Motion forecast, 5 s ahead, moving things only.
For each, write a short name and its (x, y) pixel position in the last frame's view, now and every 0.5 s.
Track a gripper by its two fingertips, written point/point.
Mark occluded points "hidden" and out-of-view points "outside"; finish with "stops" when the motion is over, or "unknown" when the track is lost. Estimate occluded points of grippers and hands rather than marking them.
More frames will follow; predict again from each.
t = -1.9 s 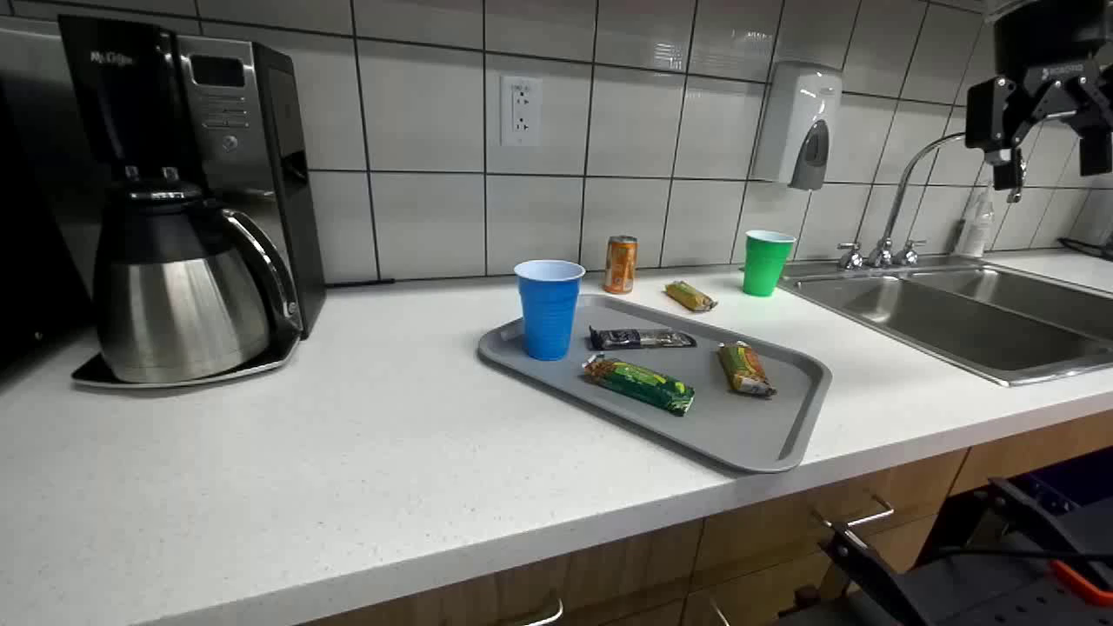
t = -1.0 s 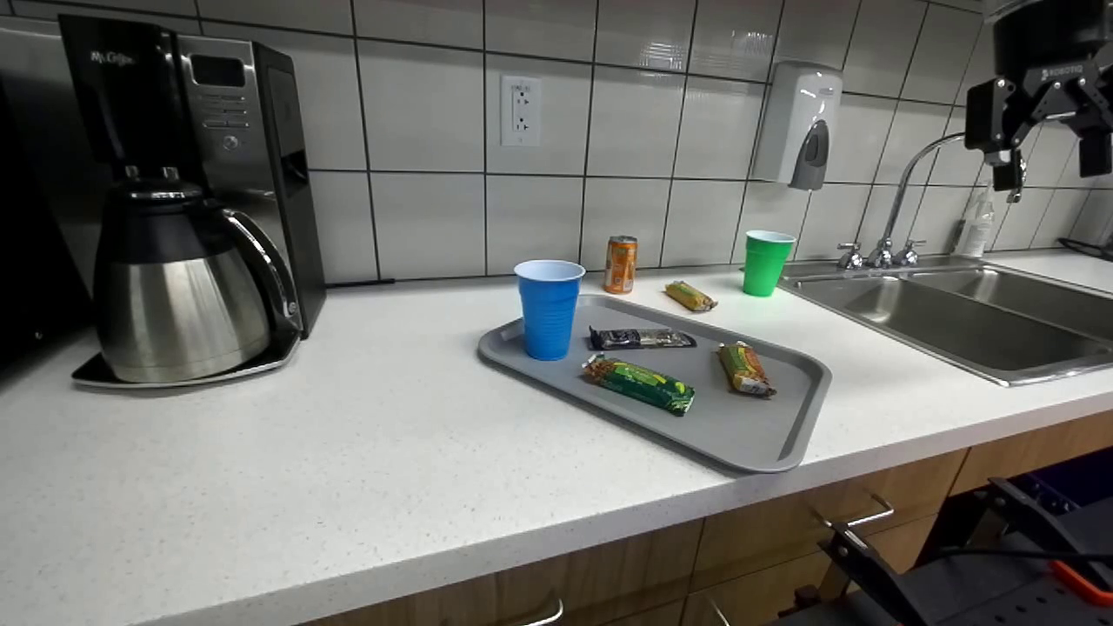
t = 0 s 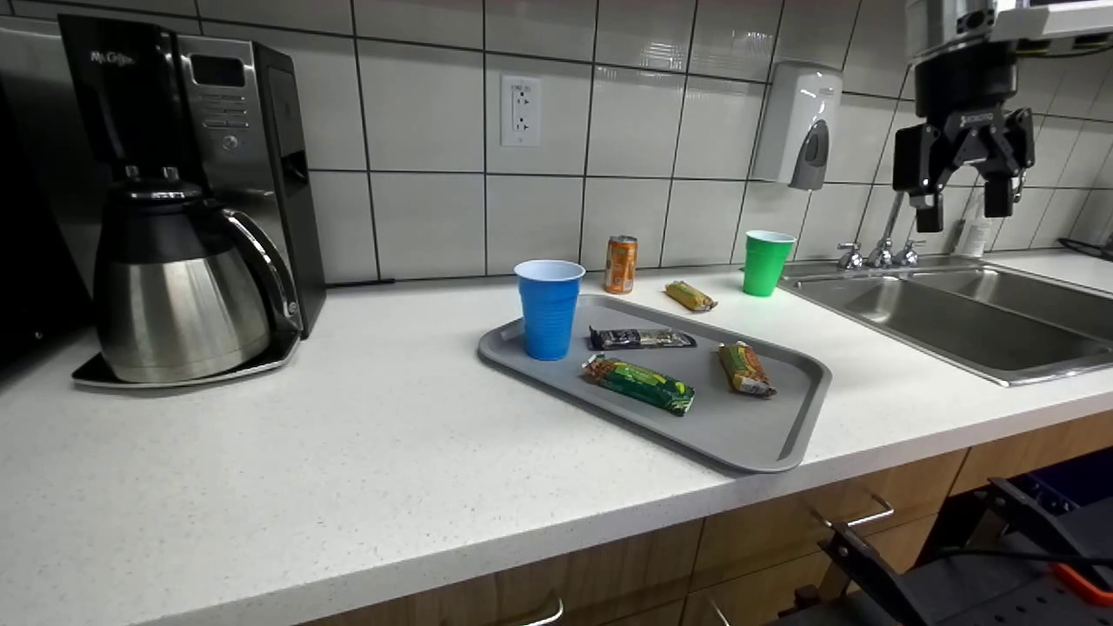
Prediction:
gripper: (993, 216)/(935, 231) (924, 229)/(870, 241) (867, 239)/(817, 248) (818, 254)/(774, 265) (774, 282)/(733, 297) (743, 297)/(705, 314) (732, 300)/(699, 318) (727, 301)/(698, 318) (727, 301)/(698, 318) (727, 301)/(698, 319) (717, 296)/(692, 314)

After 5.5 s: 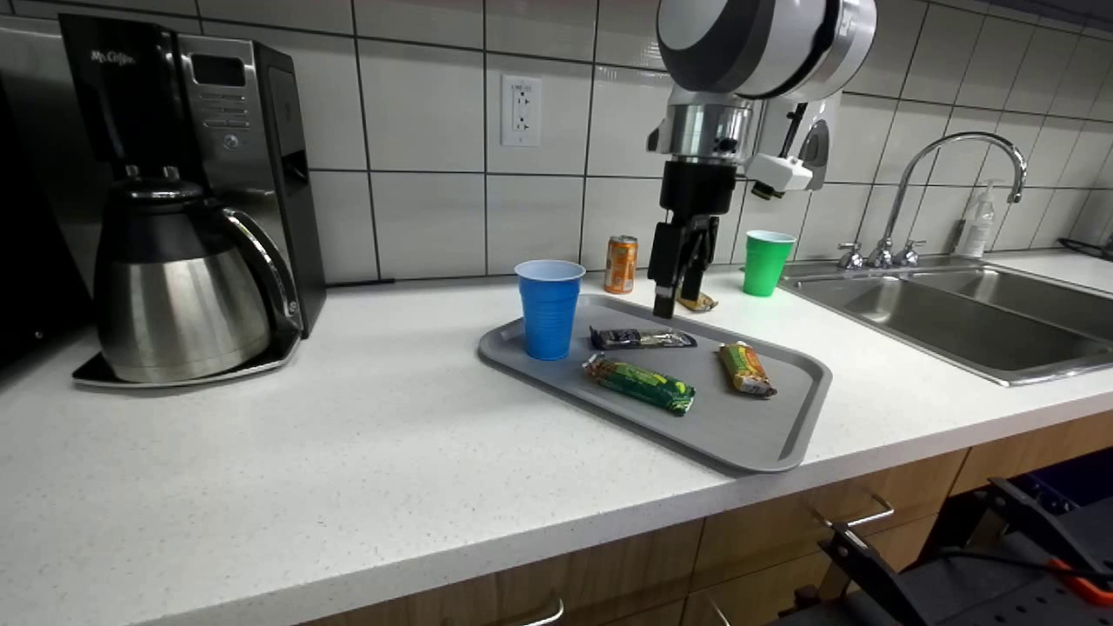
green granola bar: (638, 383) (638, 383) (638, 383) (638, 383) (638, 383) (638, 383) (639, 383) (640, 384) (639, 384) (633, 376) (609, 367)
gripper: (686, 299)/(666, 317) (667, 315)/(650, 334) (656, 327)/(642, 350) (647, 336)/(638, 363) (636, 344)/(626, 372) (628, 349)/(613, 376) (630, 357)/(614, 385) (630, 370)/(618, 391) (628, 379)/(621, 392) (625, 371)/(617, 384) (601, 357)/(592, 370)

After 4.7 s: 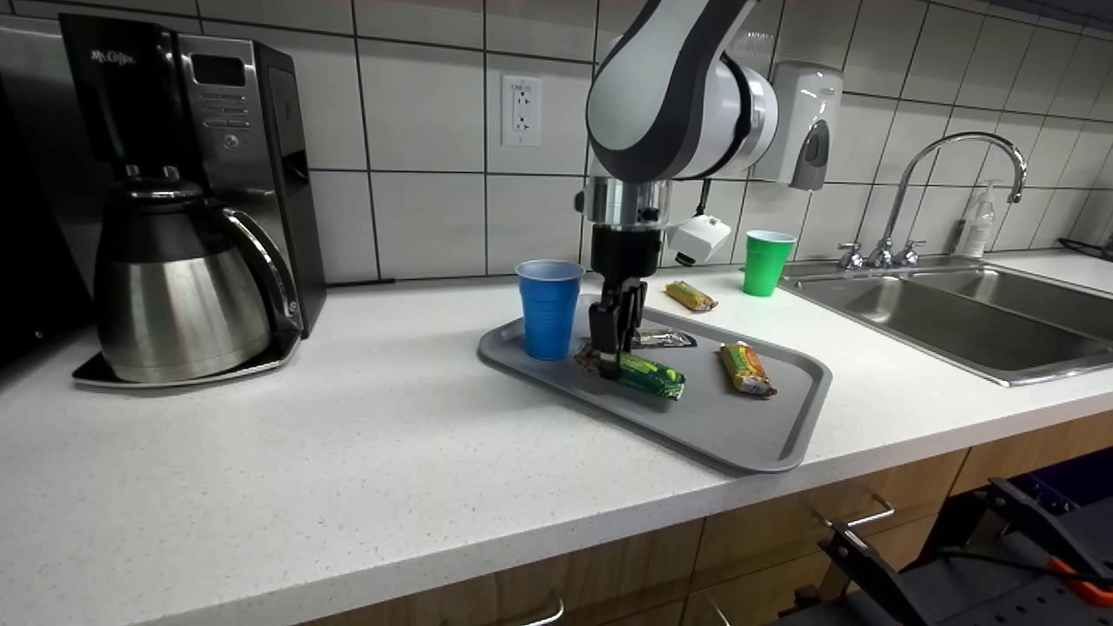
green granola bar: (630, 370) (599, 365) (558, 360) (517, 363) (492, 375) (480, 388) (474, 397) (473, 407) stops
gripper: (619, 365)/(611, 378) (590, 356)/(581, 369) (550, 350)/(538, 365) (508, 350)/(494, 366) (483, 365)/(468, 382) (471, 380)/(456, 397) (470, 381)/(449, 404) (470, 359)/(435, 397) (474, 342)/(438, 377) (500, 333)/(465, 365) (546, 336)/(512, 365)

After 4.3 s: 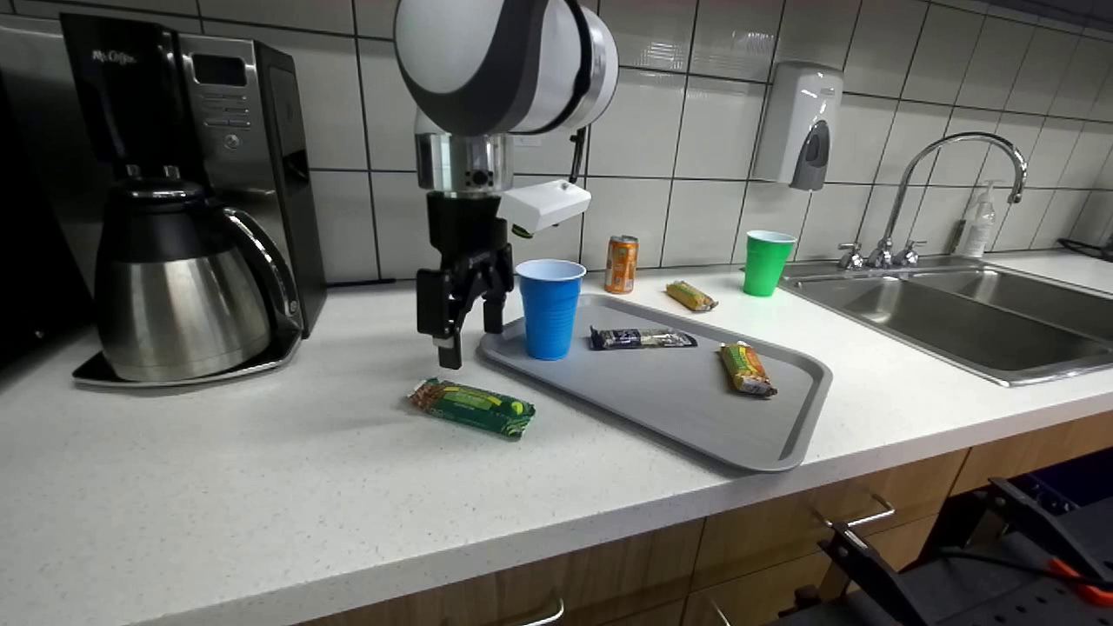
gripper: (489, 333)/(455, 366) (528, 336)/(493, 366) (580, 334)/(550, 361) (622, 331)/(598, 356) (646, 325)/(627, 348) (656, 315)/(644, 339) (656, 319)/(650, 343) (642, 316)/(641, 341) (636, 316)/(638, 342) (634, 321)/(639, 348) (633, 325)/(638, 352)

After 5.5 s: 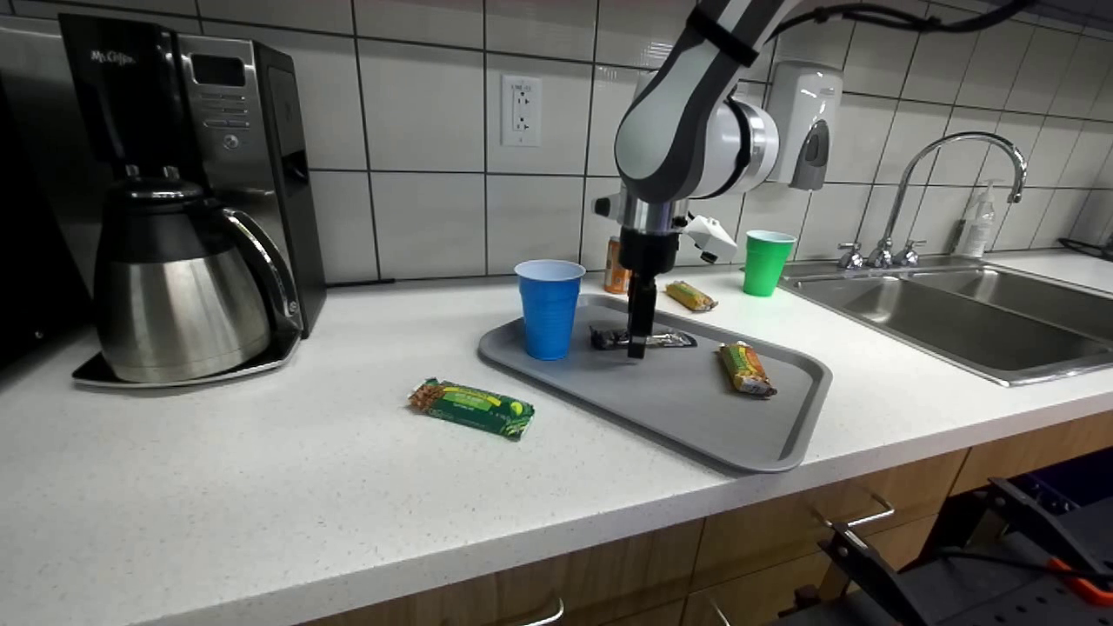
dark purple snack bar: (642, 339) (642, 342) (640, 341) (647, 331) (654, 320) (662, 309) (680, 307) (700, 305) (724, 303) (749, 300) (770, 301)
gripper: (632, 331)/(637, 357) (631, 341)/(633, 353) (630, 340)/(632, 350) (629, 334)/(631, 344) (637, 321)/(638, 330) (652, 307)/(651, 317) (671, 305)/(667, 314) (694, 303)/(687, 311) (719, 297)/(710, 304) (745, 298)/(734, 304) (769, 300)/(755, 305)

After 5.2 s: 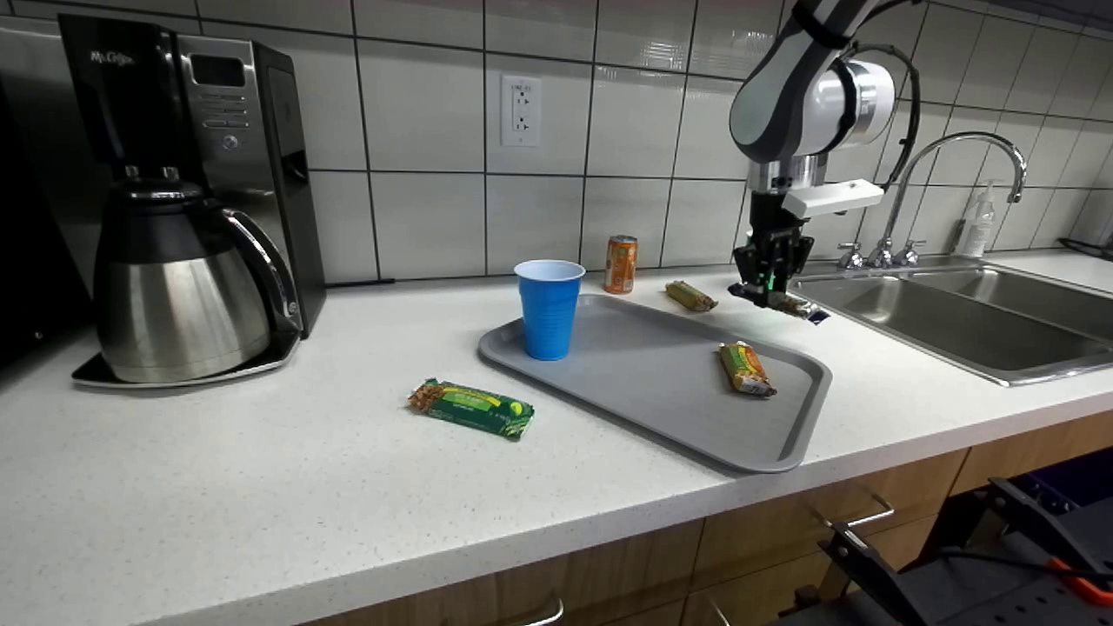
dark purple snack bar: (777, 303) (784, 312) (774, 320) (767, 325) stops
gripper: (777, 302)/(763, 306) (784, 312)/(768, 316) (775, 317)/(759, 322) (769, 319)/(744, 325) (770, 306)/(728, 315) (758, 295)/(713, 300) (761, 288)/(715, 292) (754, 296)/(706, 300) (745, 305)/(691, 309) (757, 310)/(698, 313) (774, 325)/(712, 329)

